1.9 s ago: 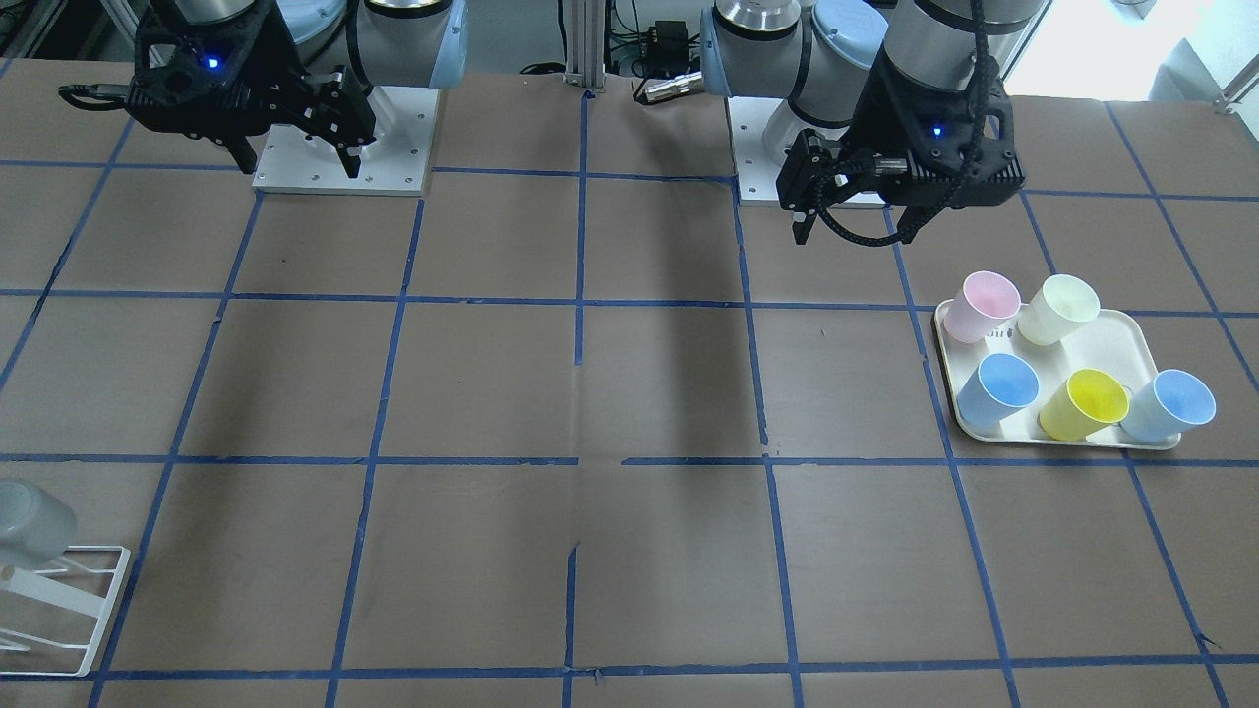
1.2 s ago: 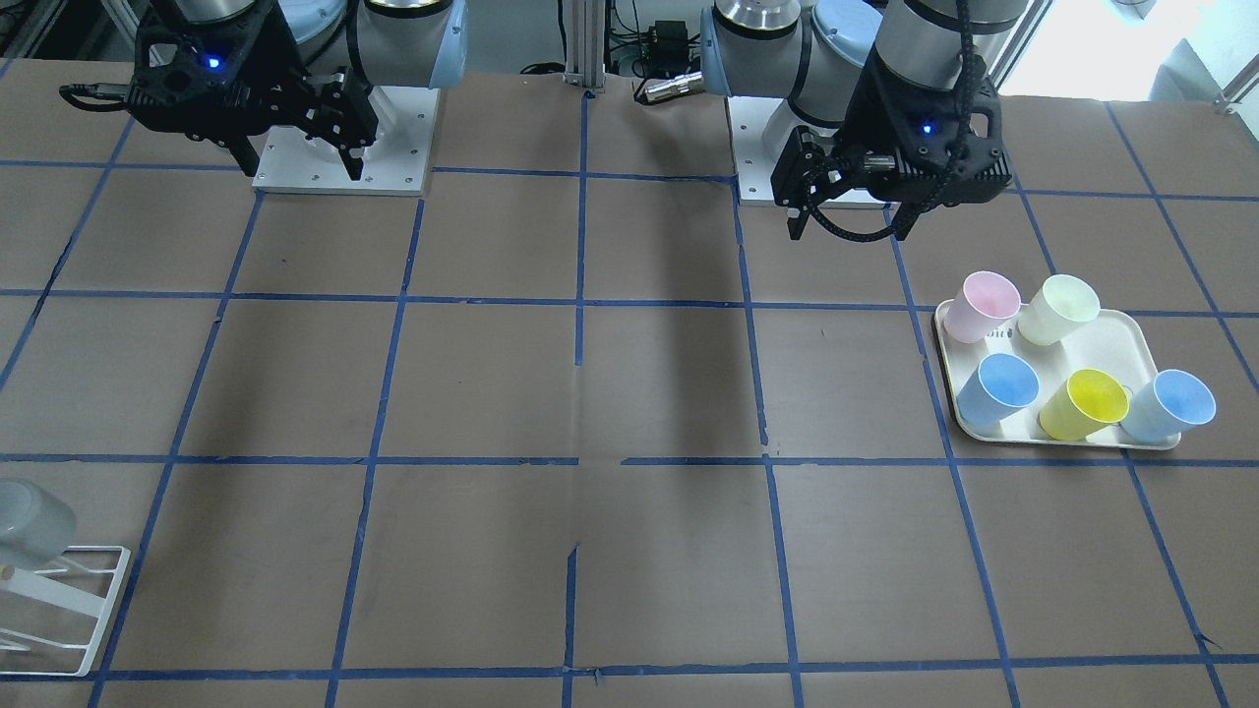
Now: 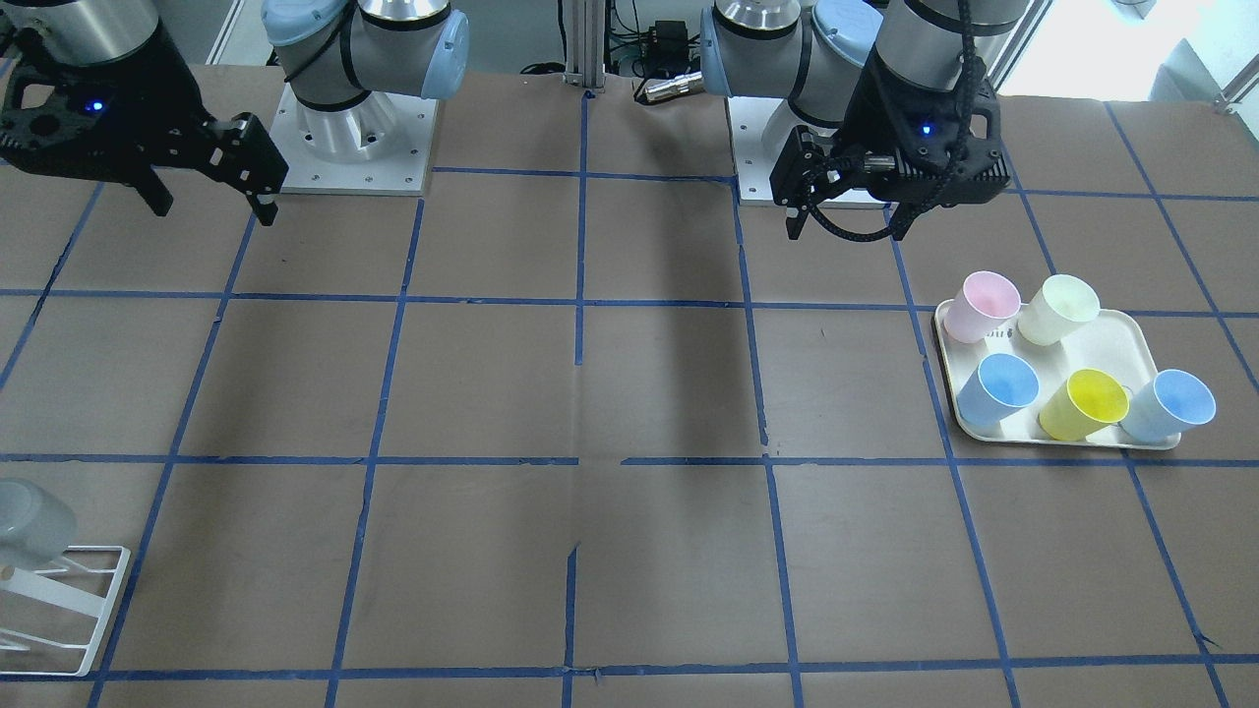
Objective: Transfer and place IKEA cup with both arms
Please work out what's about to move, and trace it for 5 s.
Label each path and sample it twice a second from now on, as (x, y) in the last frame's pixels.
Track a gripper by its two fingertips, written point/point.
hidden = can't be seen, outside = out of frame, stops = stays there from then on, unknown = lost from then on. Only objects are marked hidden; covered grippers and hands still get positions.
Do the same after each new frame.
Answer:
robot's right gripper: (265, 215)/(167, 206) (157, 290)/(49, 282) (87, 373)/outside (78, 432)/outside (83, 469)/outside (74, 477)/outside (59, 486)/outside (57, 493)/outside (58, 499)/outside (53, 500)/outside (41, 503)/outside

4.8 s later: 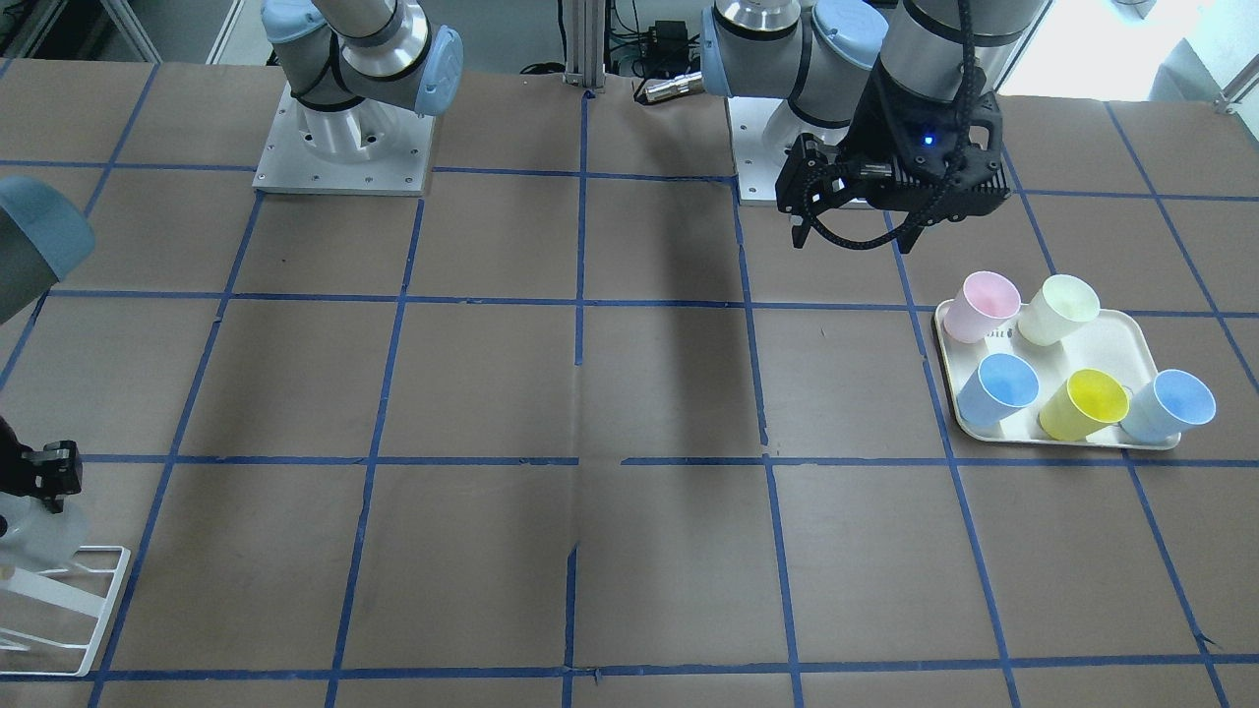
pale grey plastic cup: (35, 531) (25, 529) (21, 523) (72, 463) (123, 402) (238, 344) (402, 288) (566, 232) (645, 213) (644, 229) (644, 237)
robot's left gripper: (896, 248)/(801, 243) (897, 247)/(801, 242) (896, 247)/(801, 242) (895, 245)/(799, 239) (894, 229)/(798, 220) (907, 216)/(823, 195) (864, 243)/(824, 207) (795, 269)/(793, 232) (731, 264)/(736, 225) (691, 256)/(696, 214) (690, 276)/(700, 238)
robot's right gripper: (45, 503)/outside (35, 501)/outside (9, 486)/outside outside (73, 356)/outside (344, 322)/(279, 324) (539, 227)/(491, 241) (615, 181)/(590, 200) (611, 203)/(607, 213) (610, 225)/(607, 229) (614, 224)/(611, 227)

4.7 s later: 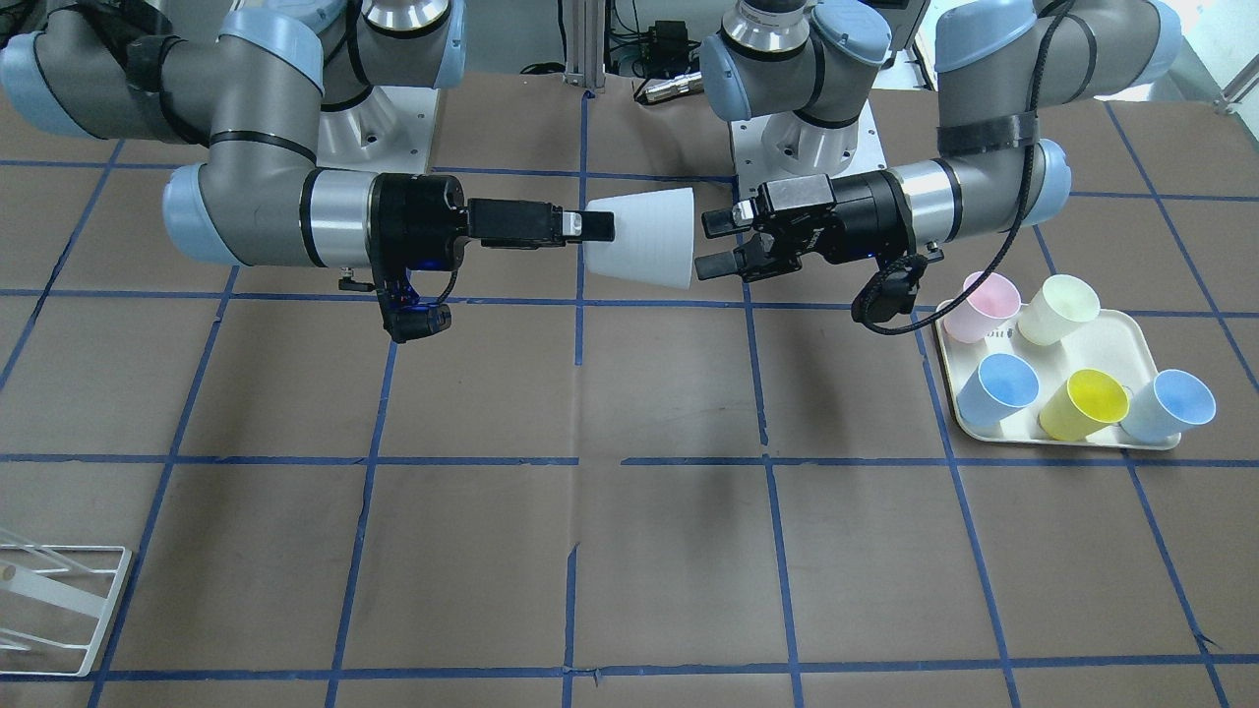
pale grey plastic cup: (643, 236) (644, 239) (645, 241) (645, 244) (646, 239) (647, 233) (653, 231) (672, 229) (825, 218) (978, 207) (1101, 208)
robot's left gripper: (693, 266)/(700, 227) (678, 273)/(688, 234) (662, 269)/(670, 234) (658, 270)/(667, 241) (656, 261)/(658, 252) (658, 252)/(658, 250) (659, 252)/(660, 250) (689, 251)/(688, 249) (819, 264)/(817, 263) (1006, 228)/(1004, 227) (1137, 199)/(1135, 199)
robot's right gripper: (611, 225)/(609, 229) (615, 223)/(612, 227) (615, 232)/(612, 233) (616, 234)/(613, 234) (616, 234)/(613, 234) (615, 234)/(611, 234) (594, 234)/(593, 231) (476, 287)/(490, 274) (435, 265)/(419, 250) (393, 226)/(340, 206) (363, 211)/(283, 189)

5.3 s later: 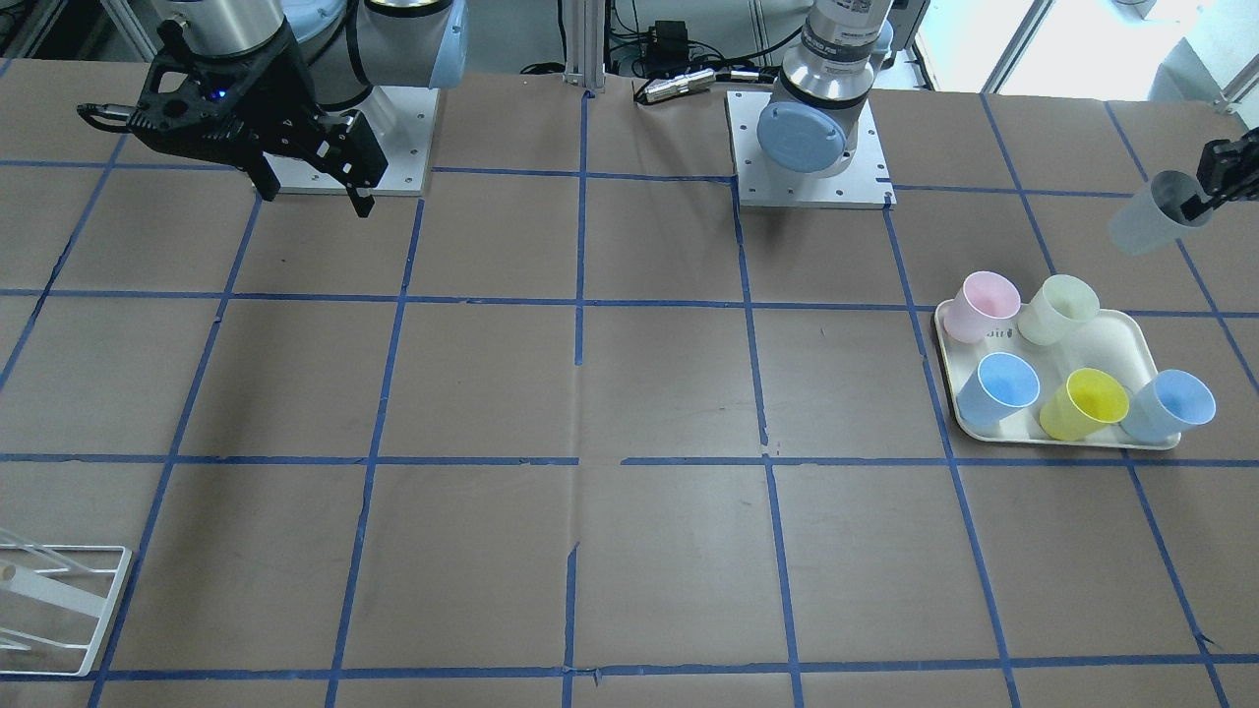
pale grey plastic cup: (1155, 212) (1150, 250) (1146, 288) (1142, 317) (1140, 318) stops
robot's left gripper: (1187, 218)/(1185, 217) (1209, 275)/(1207, 274) (1187, 310)/(1185, 310) (1173, 321)/(1171, 321) (1169, 324)/(1167, 323) (1167, 323)/(1165, 323) (1165, 321)/(1163, 321) (1160, 320)/(1159, 320) (1166, 324)/(1149, 320) (1198, 313)/(1160, 304) (1224, 304)/(1163, 294)
robot's right gripper: (359, 210)/(272, 194) (352, 213)/(263, 201) (345, 216)/(256, 204) (331, 218)/(244, 203) (339, 213)/(252, 200) (349, 207)/(260, 195) stops

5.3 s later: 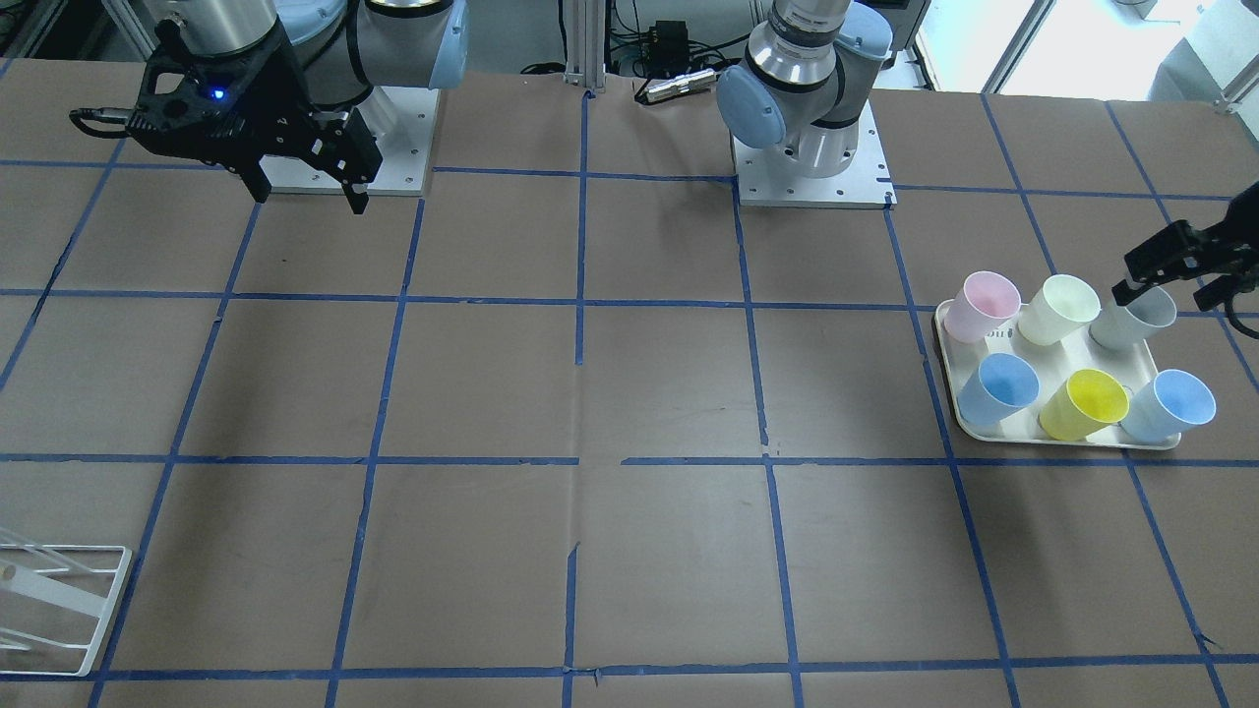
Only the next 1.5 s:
robot's left gripper: (1191, 305)/(1115, 300) (1029, 274)/(937, 280) (926, 262)/(832, 266) (916, 264)/(821, 267)

